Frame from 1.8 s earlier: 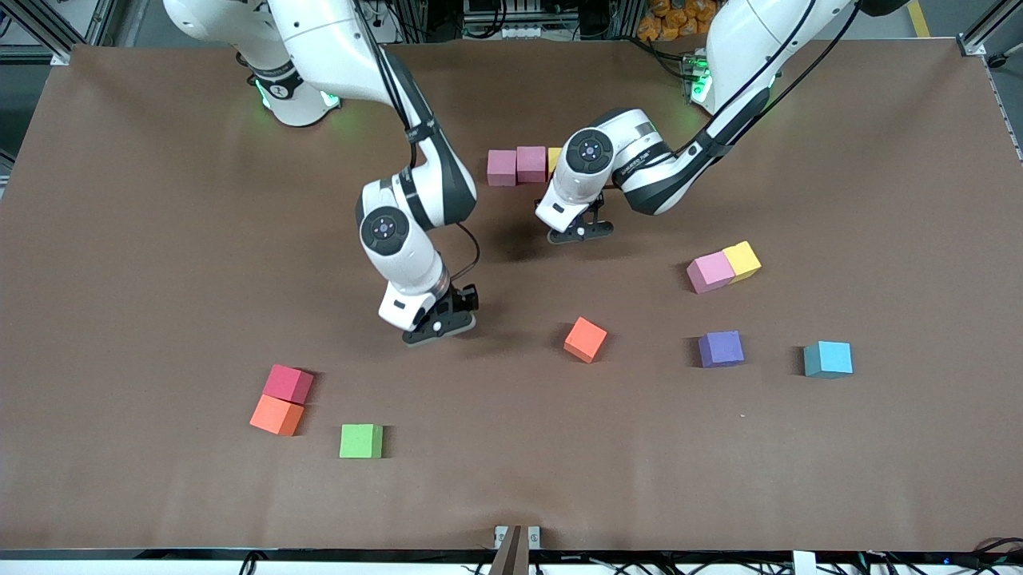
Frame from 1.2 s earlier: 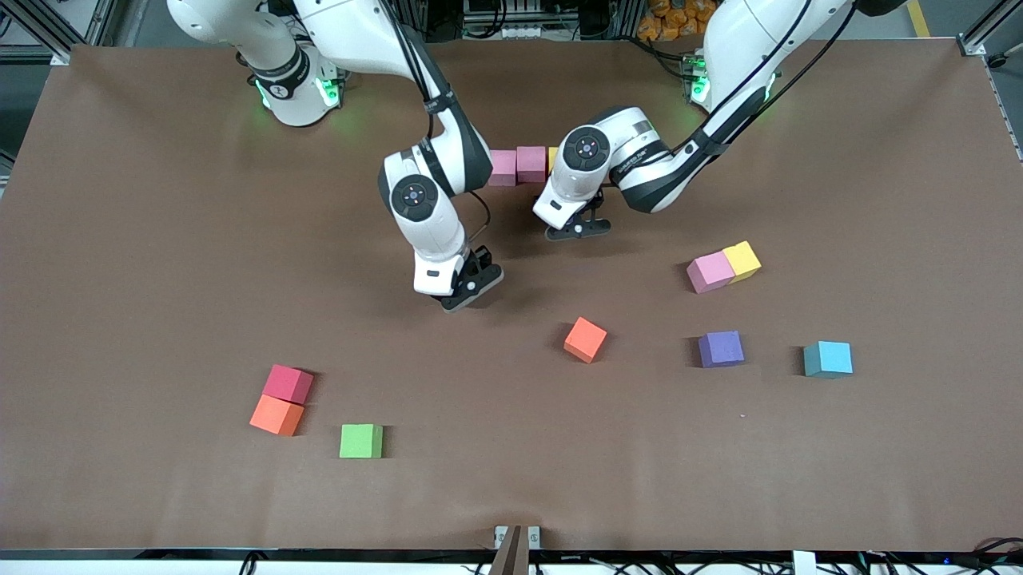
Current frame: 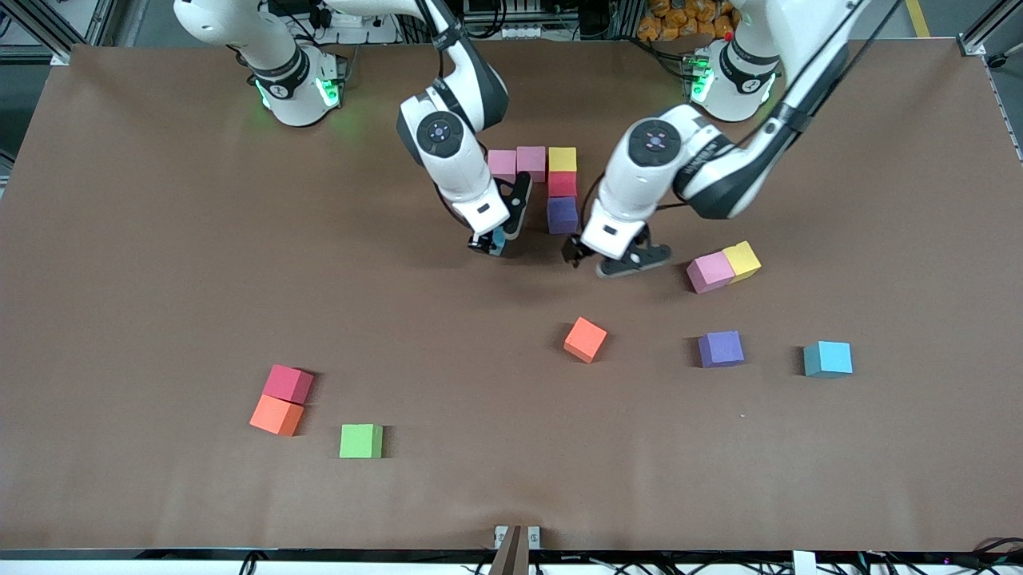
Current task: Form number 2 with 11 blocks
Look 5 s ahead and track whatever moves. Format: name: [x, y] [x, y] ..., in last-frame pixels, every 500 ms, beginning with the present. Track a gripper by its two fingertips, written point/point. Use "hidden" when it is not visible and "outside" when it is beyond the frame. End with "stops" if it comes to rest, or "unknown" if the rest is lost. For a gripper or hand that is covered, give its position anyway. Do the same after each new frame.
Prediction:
light blue block: [497, 238] [510, 229] [523, 216] [524, 219] [527, 222] [531, 220] stops
robot's left gripper: [574, 264]/[615, 253] [627, 289]/[670, 277] [684, 289]/[732, 296] [719, 281]/[760, 308] [723, 272]/[755, 308] [712, 272]/[741, 308] [710, 261]/[736, 297] [703, 255]/[728, 290] stops
robot's right gripper: [491, 247]/[498, 224] [510, 238]/[513, 216] [525, 222]/[527, 200] [528, 225]/[530, 203] [527, 231]/[530, 210] [534, 227]/[536, 206] [537, 226]/[539, 205] [540, 225]/[541, 204] [541, 225]/[543, 204] [540, 230]/[543, 195] [541, 230]/[544, 194]

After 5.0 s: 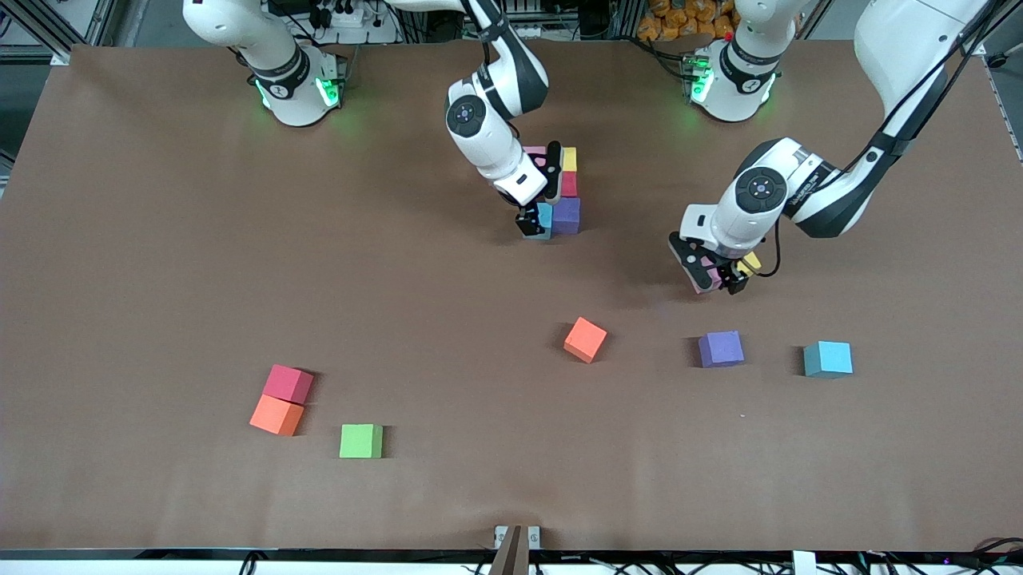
pink block: [710, 272] [710, 272] [707, 272] [688, 274] [669, 277] [629, 255] [582, 226] [544, 197] [514, 187] [494, 192] [494, 202]
robot's left gripper: [699, 252]/[723, 286] [695, 255]/[718, 288] [698, 261]/[715, 285] [689, 271]/[704, 292] [667, 270]/[683, 292] [631, 251]/[647, 273] [575, 212]/[592, 234] [543, 187]/[559, 208] [508, 175]/[520, 197] [486, 182]/[493, 202] [487, 193]/[490, 214]
robot's right gripper: [541, 230]/[544, 194] [540, 228]/[543, 191] [513, 250]/[521, 211] [418, 320]/[437, 281] [354, 356]/[389, 327] [353, 352]/[395, 348] [329, 353]/[373, 359] [333, 400]/[377, 403] [340, 432]/[385, 432] [332, 444]/[378, 441] [338, 455]/[383, 451]

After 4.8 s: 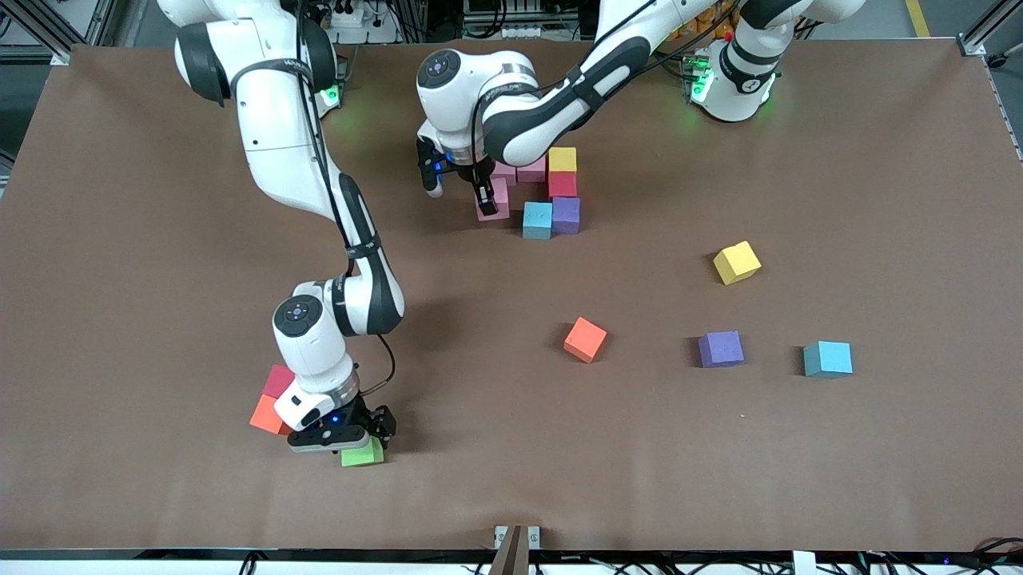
pink block: [492, 200] [497, 206] [501, 213] [505, 217] stops
green block: [361, 449] [363, 449] [365, 447] [369, 426] [372, 409] [379, 392] [380, 382] stops
robot's left gripper: [486, 191]/[491, 211] [493, 200]/[493, 222] [496, 203]/[497, 225] [500, 208]/[502, 230] [500, 206]/[503, 227] [501, 206]/[503, 228] [501, 207]/[504, 228] [505, 212]/[508, 233] [504, 209]/[509, 236] [499, 207]/[504, 242] [484, 195]/[489, 231]
robot's right gripper: [336, 451]/[382, 447] [337, 461]/[379, 456] [349, 462]/[374, 459] [355, 437]/[379, 434] [356, 422]/[380, 420] [365, 403]/[389, 403] [365, 393]/[388, 395] stops

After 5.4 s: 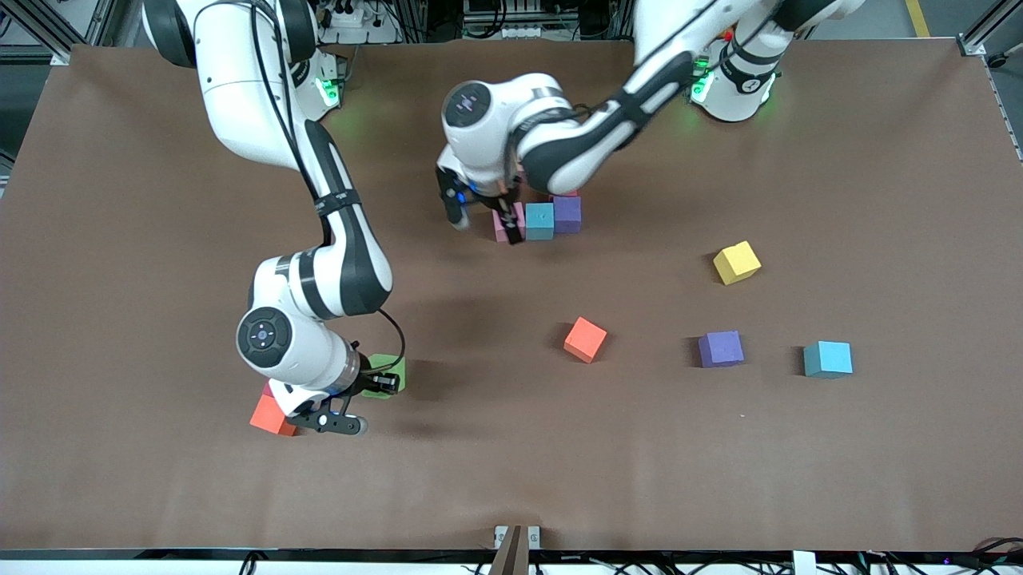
green block: [384, 375] [428, 347] [472, 318] [516, 290] [519, 271] [518, 252] [519, 248] [515, 250] stops
robot's left gripper: [502, 201]/[515, 238] [584, 267]/[614, 303] [681, 321]/[725, 351] [686, 331]/[733, 349] [662, 334]/[711, 345] [599, 339]/[647, 357] [581, 341]/[625, 364] [566, 342]/[608, 363] [559, 337]/[600, 355] stops
robot's right gripper: [368, 386]/[391, 389] [437, 362]/[461, 365] [501, 328]/[524, 326] [510, 300]/[532, 296] [504, 280]/[526, 276] [507, 261]/[529, 258] [510, 253]/[531, 250] [503, 257]/[525, 255] stops

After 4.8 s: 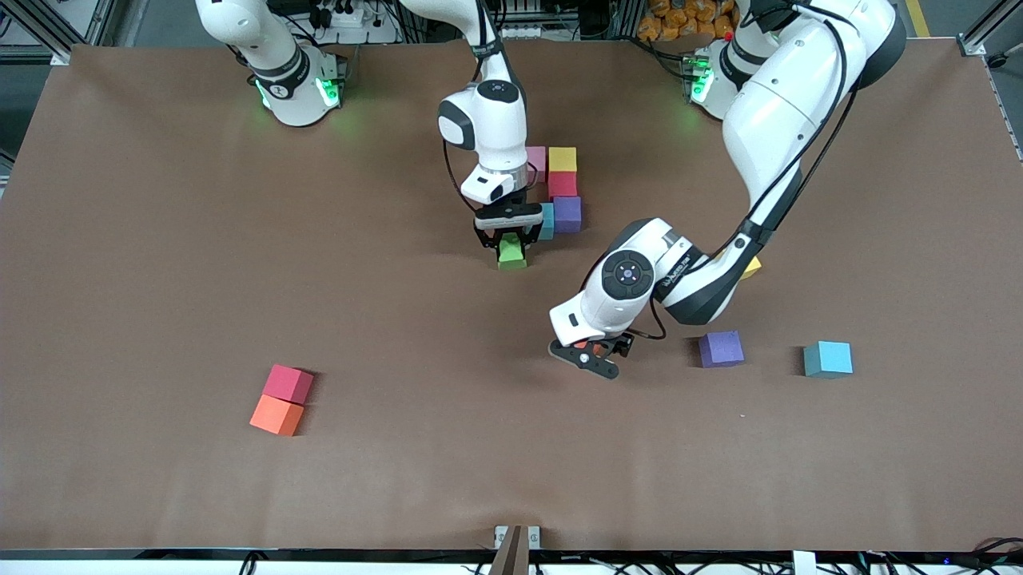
orange block: [585, 339] [585, 339] [589, 341] [603, 340] [609, 325] [603, 308] [549, 287] [518, 277] stops
robot's left gripper: [566, 333]/[606, 351] [560, 332]/[599, 348] [570, 341]/[596, 351] [585, 343]/[614, 353] [602, 318]/[632, 329] [586, 302]/[613, 315] [530, 284]/[559, 288] [493, 288]/[520, 286] stops
robot's right gripper: [500, 259]/[521, 257] [500, 259]/[521, 257] [489, 256]/[529, 253] [485, 262]/[526, 260] [470, 283]/[513, 283] [406, 331]/[454, 327] [341, 356]/[389, 345] [280, 376]/[328, 357] [257, 378]/[301, 364] [257, 374]/[297, 370] [268, 376]/[306, 381]

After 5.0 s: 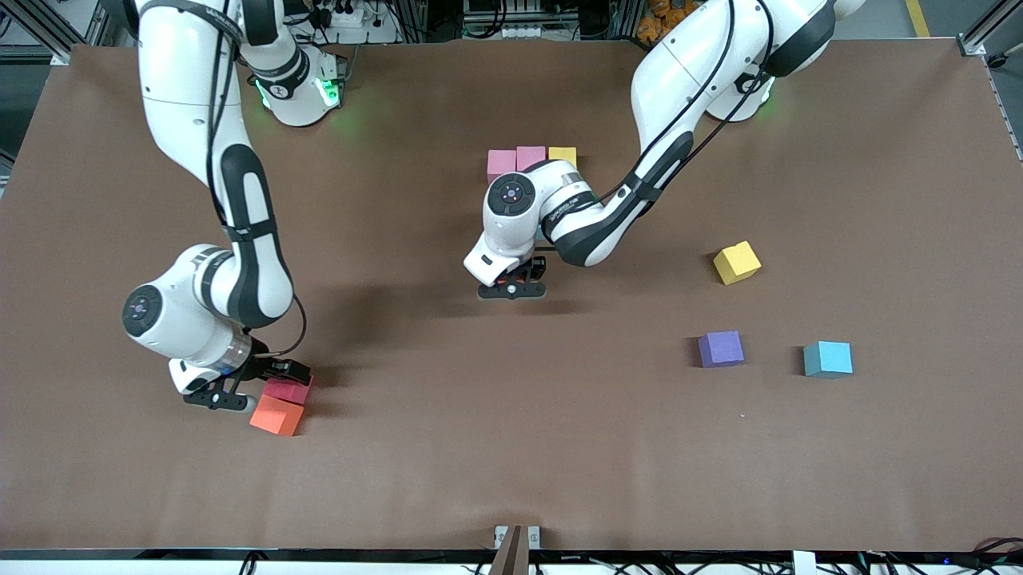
crimson block: [288, 385] [288, 385] [295, 382] [312, 378] [344, 369] [390, 358] [467, 332] [523, 301] [551, 275] stops
robot's left gripper: [494, 282]/[520, 281] [495, 283]/[521, 281] [494, 283]/[521, 280] [488, 281]/[528, 278] [483, 286]/[524, 283] [510, 304]/[556, 296] [606, 334]/[656, 324] [662, 326]/[713, 321] [712, 333]/[761, 328] [694, 328]/[740, 329] [700, 340]/[745, 345]
robot's right gripper: [268, 376]/[306, 381] [276, 378]/[314, 383] [286, 379]/[309, 382] [306, 374]/[330, 375] [339, 364]/[363, 364] [369, 359]/[395, 357] [455, 334]/[481, 322] [519, 300]/[539, 281] [542, 284]/[552, 260] [549, 277]/[552, 253] [552, 281]/[552, 257]

